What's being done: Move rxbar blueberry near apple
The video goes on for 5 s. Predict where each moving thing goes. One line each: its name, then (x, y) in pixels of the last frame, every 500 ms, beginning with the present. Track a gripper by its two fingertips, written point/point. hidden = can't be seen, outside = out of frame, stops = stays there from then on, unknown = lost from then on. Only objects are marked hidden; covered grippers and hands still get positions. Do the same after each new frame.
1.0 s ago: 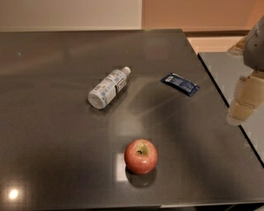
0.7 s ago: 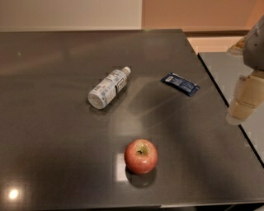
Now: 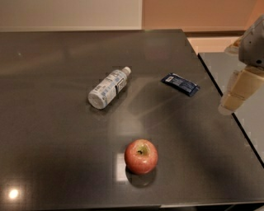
dark blue snack bar: (180, 84) (180, 84) (180, 84) (180, 84) (180, 84) (180, 84) (180, 84) (181, 85) (181, 86) (181, 90) (178, 96)
robot gripper with cream fingers: (224, 112)/(226, 50) (208, 100)/(218, 52) (191, 92)/(207, 54) (182, 90)/(199, 59) (177, 90)/(196, 63) (174, 93)/(193, 67) (175, 93)/(189, 72) (177, 91)/(186, 76) (181, 89)/(184, 81) (182, 93)/(184, 84) (179, 101)/(181, 90)

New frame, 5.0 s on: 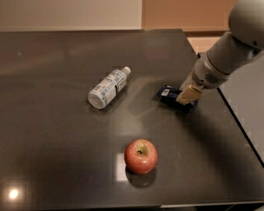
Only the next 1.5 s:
dark blue snack bar: (178, 96) (171, 112) (167, 124) (164, 130)
robot gripper with cream fingers: (179, 101)/(181, 90) (174, 118)/(174, 105) (170, 130)/(170, 116) (168, 136)/(167, 121)

